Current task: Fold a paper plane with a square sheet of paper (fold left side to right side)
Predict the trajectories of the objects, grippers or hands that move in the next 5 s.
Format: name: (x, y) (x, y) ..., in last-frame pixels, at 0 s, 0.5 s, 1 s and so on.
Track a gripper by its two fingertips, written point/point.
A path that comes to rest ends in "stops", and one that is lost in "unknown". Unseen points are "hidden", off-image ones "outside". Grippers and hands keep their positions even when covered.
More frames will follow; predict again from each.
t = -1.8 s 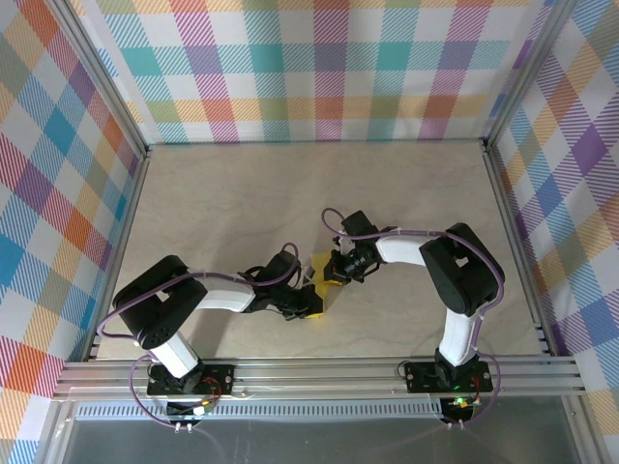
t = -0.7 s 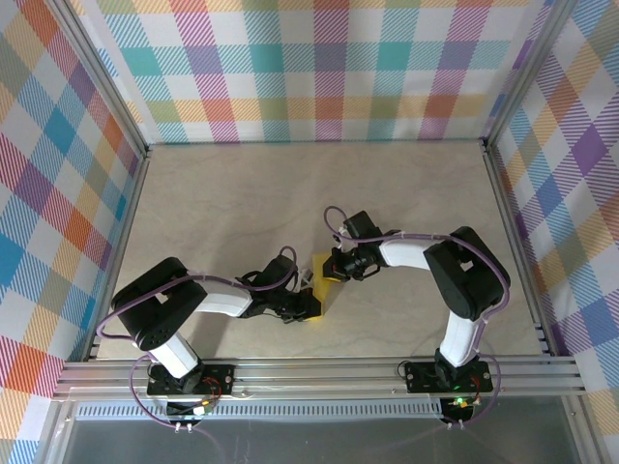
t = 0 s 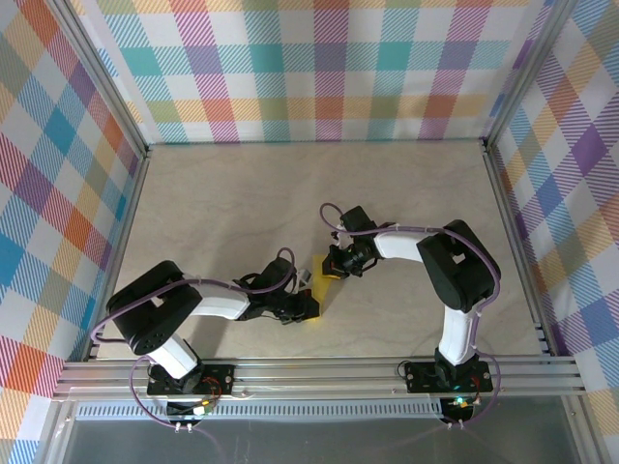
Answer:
robot's left gripper: (320, 315)/(320, 315) (322, 312)/(322, 312) (330, 297)/(331, 297) (333, 299)/(333, 299) (330, 302)/(330, 302) (326, 304)/(327, 304) (320, 308)/(320, 308) (312, 317)/(312, 317) (305, 310)/(309, 310) (291, 280)/(303, 279) (265, 256)/(291, 255)
robot's right gripper: (326, 275)/(326, 275) (326, 276)/(326, 276) (326, 276)/(326, 276) (326, 276)/(326, 276) (326, 276)/(327, 276) (327, 276)/(327, 276) (326, 276)/(327, 276) (326, 276)/(327, 276) (325, 271)/(326, 272) (324, 259)/(326, 260) (335, 259)/(350, 259)

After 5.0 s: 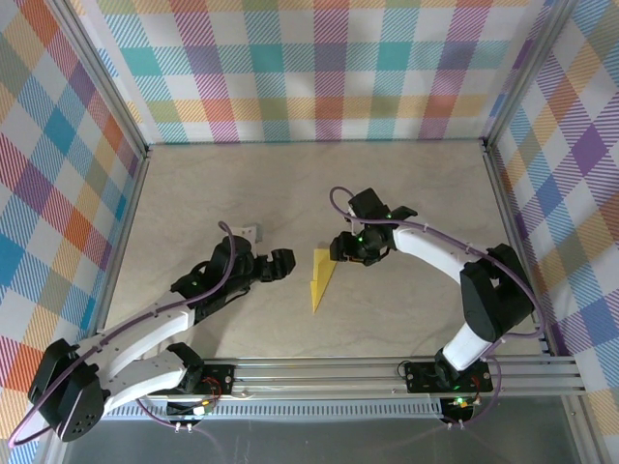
yellow paper plane: (323, 273) (323, 273) (323, 273) (325, 256) (315, 247) (317, 253) (320, 253) stops
robot's left gripper: (264, 255)/(290, 254) (233, 250)/(266, 246) (228, 245)/(263, 246) (249, 217)/(281, 241) (258, 238)/(285, 265) (257, 234)/(284, 261) stops
robot's right gripper: (335, 259)/(350, 259) (311, 269)/(333, 264) (321, 274)/(330, 272) (334, 255)/(335, 255) (327, 243)/(327, 243) (326, 252)/(326, 252) (328, 254)/(332, 255) (335, 250)/(345, 252) (321, 256)/(334, 258) (317, 259)/(329, 260) (317, 261)/(328, 262)

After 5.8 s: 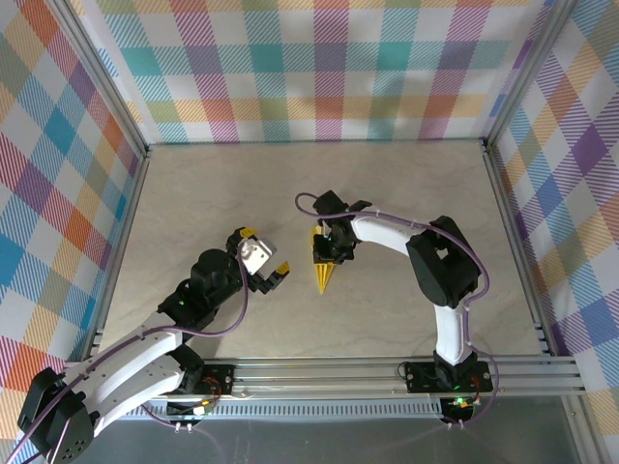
yellow paper plane: (324, 253) (325, 253) (326, 253) (326, 254) (327, 254) (336, 228) (341, 210) (340, 210) (341, 213) stops
robot's right gripper: (320, 263)/(326, 263) (319, 266)/(325, 266) (322, 266)/(326, 265) (325, 266)/(327, 266) (325, 266)/(327, 266) (337, 245)/(338, 245) (342, 219)/(342, 219) (342, 222)/(342, 222) (339, 225)/(346, 224) (338, 225)/(352, 225) (339, 223)/(353, 223)

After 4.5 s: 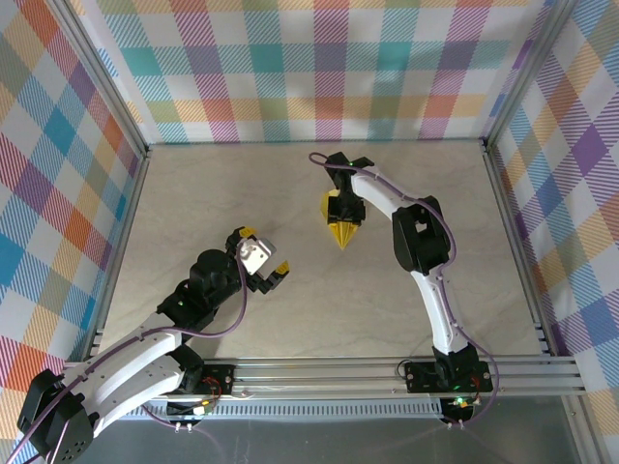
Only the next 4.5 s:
robot's left gripper: (256, 232)/(283, 260) (256, 232)/(283, 260) (256, 232)/(283, 260) (255, 232)/(283, 260) (253, 231)/(281, 259) (254, 231)/(281, 259) (250, 230)/(279, 256) (209, 225)/(243, 233) (200, 231)/(233, 233) (192, 228)/(225, 225)
robot's right gripper: (338, 225)/(352, 225) (339, 223)/(353, 224) (339, 222)/(353, 222) (350, 218)/(379, 218) (402, 232)/(437, 236) (413, 236)/(447, 236) (412, 227)/(444, 226) stops

